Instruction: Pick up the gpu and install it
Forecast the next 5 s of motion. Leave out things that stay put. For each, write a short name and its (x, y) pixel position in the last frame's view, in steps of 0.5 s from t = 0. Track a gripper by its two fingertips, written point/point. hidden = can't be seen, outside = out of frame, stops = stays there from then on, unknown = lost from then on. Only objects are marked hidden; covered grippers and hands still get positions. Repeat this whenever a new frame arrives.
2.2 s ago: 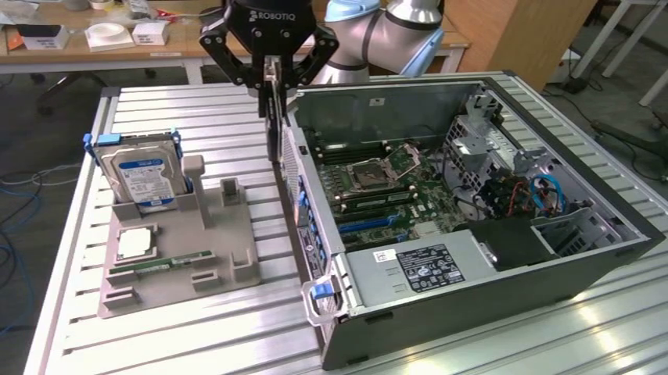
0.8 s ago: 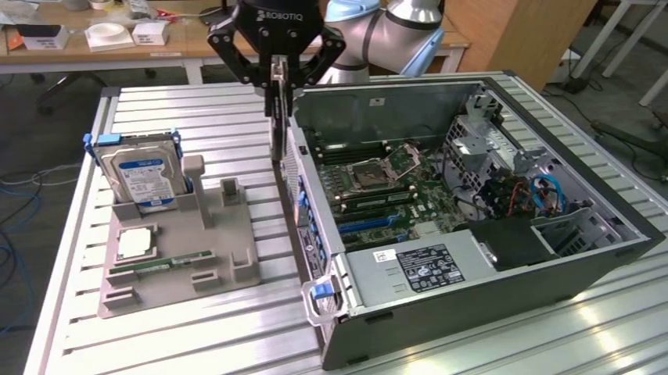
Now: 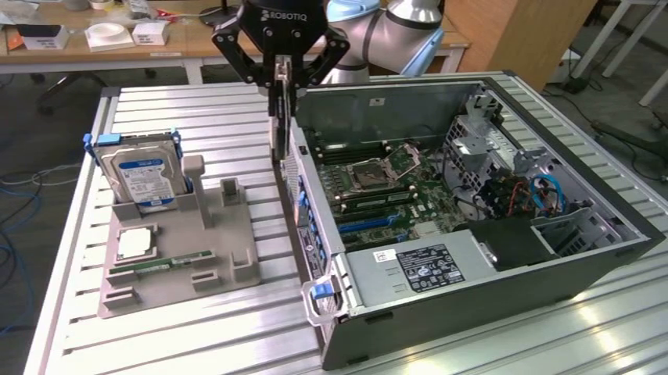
graphics card: (282, 111) (284, 111) (287, 110) (290, 110) (298, 110) (308, 109) (318, 109) (326, 109) (334, 108) (345, 107) (354, 107)
gripper: (288, 116)/(274, 116) (291, 116)/(276, 116) (293, 116)/(279, 116) (296, 116)/(282, 115) (303, 115)/(288, 115) (312, 114)/(298, 114) (320, 114)/(306, 113) (327, 113)/(314, 112) (336, 112)/(322, 112) (345, 111)/(332, 111) (354, 111)/(341, 110)

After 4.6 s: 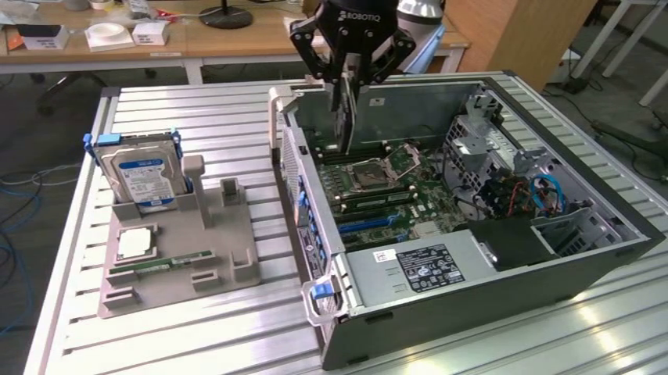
graphics card: (348, 107) (356, 107) (364, 107) (370, 107) (376, 107) (382, 107) (388, 107) (393, 106) (397, 105) (400, 105) (402, 105)
gripper: (347, 111)/(334, 111) (356, 111)/(342, 110) (364, 110)/(350, 110) (370, 109)/(357, 109) (375, 109)/(362, 109) (381, 109)/(368, 108) (387, 108)/(374, 108) (391, 108)/(378, 108) (395, 108)/(383, 107) (400, 108)/(388, 108) (401, 109)/(389, 109)

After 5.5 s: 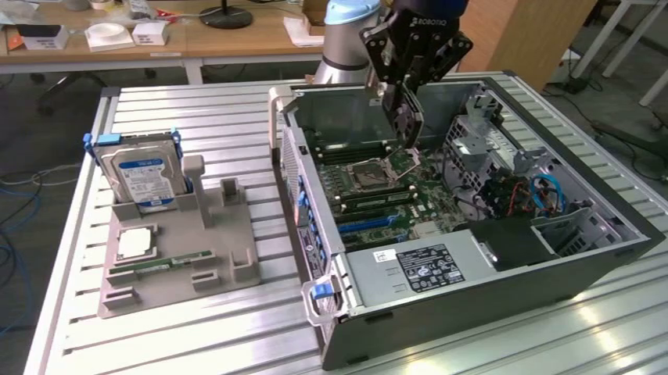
graphics card: (403, 105) (410, 105) (417, 105) (424, 105) (427, 105) (429, 104) stops
gripper: (402, 109)/(390, 109) (405, 108)/(393, 109) (414, 107)/(402, 108) (423, 106)/(412, 107) (430, 106)/(419, 107) (436, 105)/(425, 106) stops

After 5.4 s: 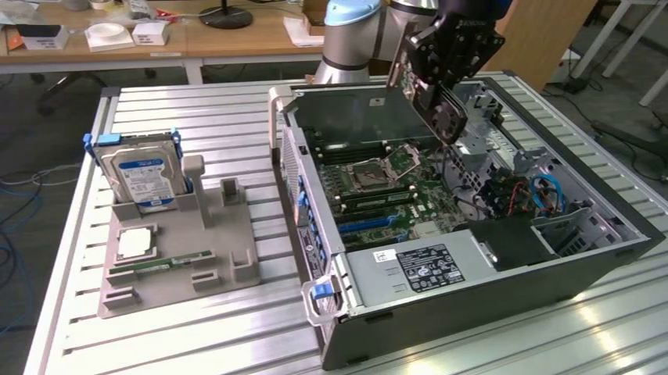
graphics card: (433, 102) (433, 102) (432, 102) (432, 102) (431, 103) (429, 104) (427, 104) (425, 104) stops

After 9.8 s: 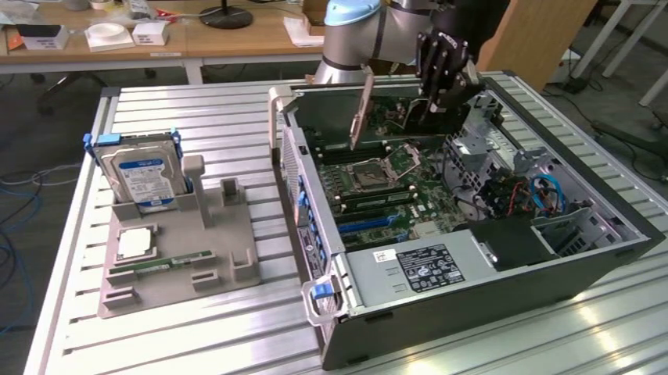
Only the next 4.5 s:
graphics card: (411, 114) (412, 116) (412, 118) (412, 121) (411, 122) (410, 123) (407, 123) (405, 124) (403, 129) (402, 132)
gripper: (421, 117)/(426, 125) (423, 119)/(428, 126) (422, 121)/(427, 128) (421, 122)/(427, 129) (421, 123)/(427, 130) (419, 124)/(425, 131) (415, 125)/(421, 132) (412, 125)/(418, 133) (411, 127)/(417, 134) (411, 137)/(416, 144)

